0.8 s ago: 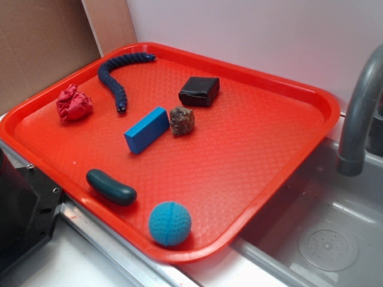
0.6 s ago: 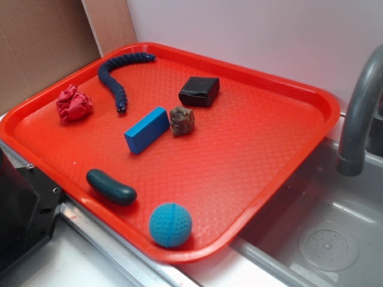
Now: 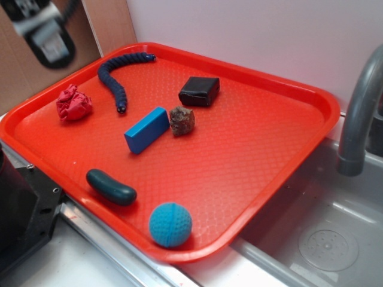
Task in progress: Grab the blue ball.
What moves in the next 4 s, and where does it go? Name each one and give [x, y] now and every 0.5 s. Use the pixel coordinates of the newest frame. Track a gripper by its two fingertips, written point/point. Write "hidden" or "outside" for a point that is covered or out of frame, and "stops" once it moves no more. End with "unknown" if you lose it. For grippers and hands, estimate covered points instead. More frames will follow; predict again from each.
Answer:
blue dimpled ball: [171, 225] [171, 225] [171, 225] [171, 225] [171, 225] [171, 225] [171, 225] [171, 224] [161, 202]
black robot gripper: outside [79, 60]/[48, 72] [124, 118]/[93, 135] [170, 170]/[140, 192] [196, 193]/[166, 218] [159, 198]/[128, 222] [157, 197]/[128, 221] [169, 203]/[143, 228] [171, 188]/[145, 215]

